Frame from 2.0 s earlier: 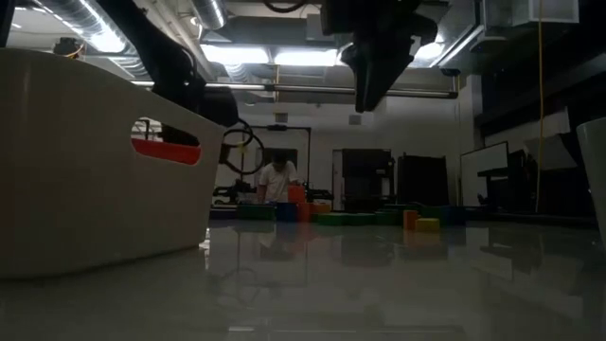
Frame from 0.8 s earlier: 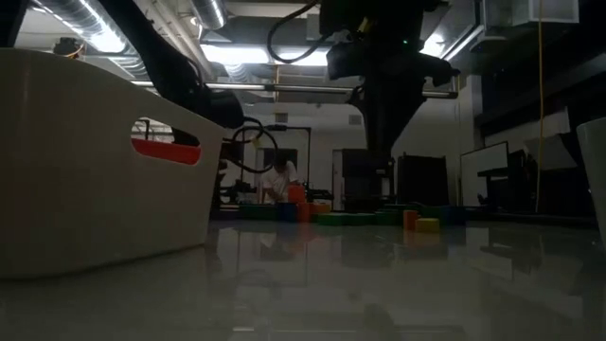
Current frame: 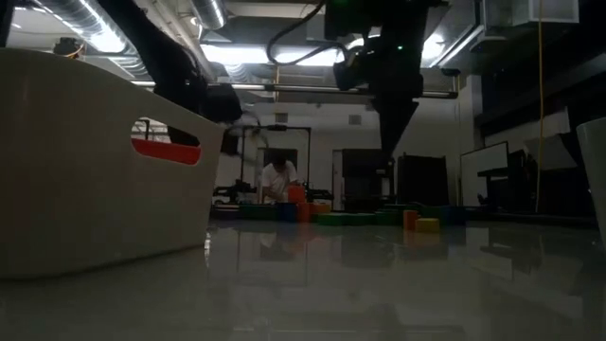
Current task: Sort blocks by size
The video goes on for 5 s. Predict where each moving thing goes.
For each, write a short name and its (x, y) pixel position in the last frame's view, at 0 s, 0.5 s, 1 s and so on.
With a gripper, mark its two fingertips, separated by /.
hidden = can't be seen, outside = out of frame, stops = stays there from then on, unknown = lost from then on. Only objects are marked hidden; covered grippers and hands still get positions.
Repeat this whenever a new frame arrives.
orange block: (410, 220) (410, 220) (410, 220) (410, 220) (411, 220) (414, 221) (417, 220) (411, 220) (301, 121) (187, 75) hidden
yellow block: (427, 224) (427, 224) (427, 224) (427, 224) (428, 225) (431, 225) (444, 226) (453, 226) stops
robot's left gripper: (206, 208)/(206, 209) (182, 137)/(179, 126) (122, 114)/(105, 97) (62, 99)/(28, 77) (77, 114)/(48, 96) (94, 165)/(71, 156) (97, 170)/(68, 160) (73, 169)/(31, 146) (84, 91)/(39, 50) (157, 57)/(142, 34) (166, 57)/(149, 42)
robot's right gripper: (389, 149)/(390, 147) (418, 177)/(421, 174) (409, 188)/(422, 186) (396, 186)/(413, 186) (398, 194)/(415, 193) (405, 209)/(422, 208) (405, 226)/(422, 224) (399, 223)/(404, 222) (299, 137)/(304, 141) (150, 12)/(157, 26) (114, 22)/(130, 52)

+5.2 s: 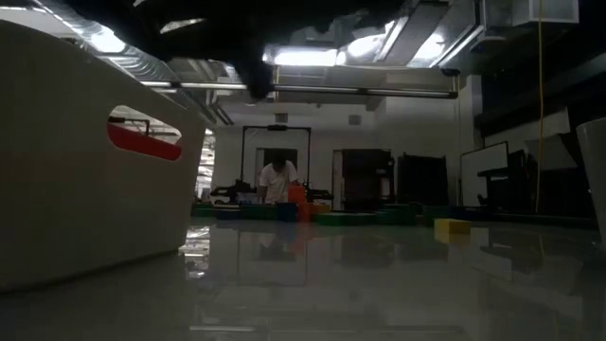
dark purple block: (228, 214) (228, 214) (228, 214) (228, 214) (228, 214) (242, 189) (197, 93) hidden hidden hidden hidden
green block: (258, 211) (258, 211) (258, 211) (258, 211) (264, 211) (282, 212) stops
robot's left gripper: (169, 58)/(151, 45) (212, 112)/(215, 112) (220, 175)/(234, 176) (220, 205)/(236, 208) (222, 216)/(232, 218) (230, 189)/(236, 188) (176, 95)/(173, 82) (10, 78)/outside outside outside outside
robot's right gripper: outside/(150, 30) (277, 14)/(281, 31) (380, 59)/(378, 66) (439, 80)/(436, 79) (467, 89)/(462, 85) (469, 140)/(466, 139) (446, 178)/(451, 179) (445, 188)/(456, 192) (446, 189)/(466, 195) (443, 218)/(465, 221) (453, 232)/(464, 232)

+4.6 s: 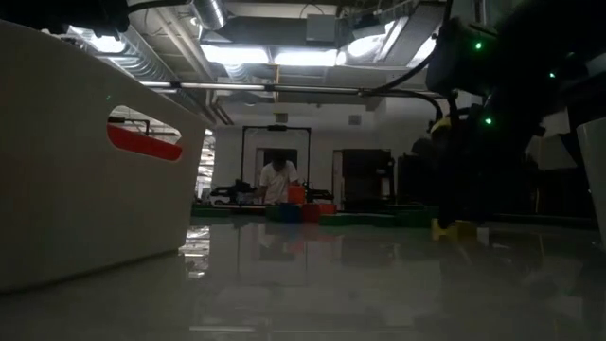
yellow block: (454, 227) (453, 225) (354, 147) (259, 51) (166, 93) hidden hidden hidden hidden hidden hidden
flat green block: (208, 212) (208, 212) (208, 212) (208, 212) (208, 212) (208, 212) (208, 212) (208, 212) (212, 194) (195, 151) (138, 102)
robot's left gripper: outside outside (42, 93)/outside (164, 125)/(154, 108) (195, 148)/(198, 144) (209, 153)/(213, 155) (205, 195)/(207, 199) (199, 216)/(199, 220) (199, 207)/(201, 207) (219, 145)/(220, 140) (198, 104)/(195, 94)
robot's right gripper: (444, 224)/(466, 227) (451, 231)/(461, 232) (345, 126)/(352, 141) (254, 28)/(256, 50) (125, 1)/(133, 34) (105, 8)/(127, 66) (202, 25)/(203, 75) (295, 69)/(296, 94) (405, 142)/(403, 137) (475, 180)/(465, 172) (469, 202)/(459, 193)

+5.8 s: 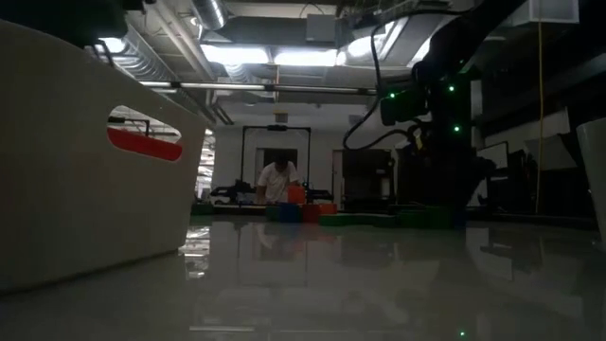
blue block: (454, 216) (454, 216) (455, 215) (456, 211) (474, 145) hidden hidden hidden hidden hidden hidden
robot's left gripper: (27, 30)/outside outside outside (18, 99)/outside (201, 96)/(192, 65) (281, 101)/(288, 85) (297, 155)/(310, 148) (282, 196)/(296, 196) (280, 197)/(295, 195) (283, 212)/(299, 210) (289, 219)/(295, 219)
robot's right gripper: (460, 211)/(451, 202) (474, 225)/(463, 217) (466, 223)/(462, 220) (476, 222)/(471, 220) (480, 153)/(474, 155) outside outside outside outside outside outside

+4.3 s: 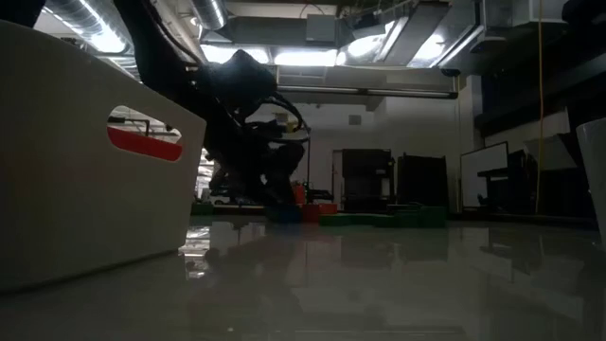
blue cube: (290, 212) (290, 212) (302, 205) hidden hidden hidden hidden hidden hidden hidden hidden
robot's left gripper: (279, 207)/(294, 206) (288, 214)/(302, 213) (307, 212)/(313, 209) (367, 85)/(368, 72) (382, 19)/(380, 1) (382, 11)/outside (382, 11)/outside (382, 11)/outside outside (380, 6)/outside (378, 20)/outside
robot's right gripper: outside outside (559, 28)/(528, 33) (450, 6)/(435, 3) outside outside outside outside outside outside outside

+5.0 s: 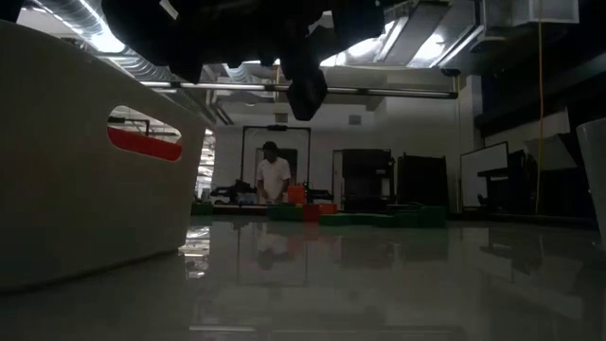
blue cube: hidden hidden hidden hidden hidden hidden (334, 98) (264, 64) (263, 53) (292, 160) (291, 161)
robot's left gripper: (378, 20)/outside (379, 19)/outside (385, 15)/outside (386, 17)/(384, 5) (385, 38)/(384, 28) (373, 83)/(371, 76) (363, 110)/(362, 104) (279, 76)/(276, 69) (277, 66)/(273, 56) (301, 173)/(301, 170) (301, 177)/(300, 175)
robot's right gripper: outside outside outside outside/(387, 4) outside (369, 31)/(366, 53) (361, 52)/(360, 71) (359, 51)/(358, 70) (332, 29)/(335, 51) stops

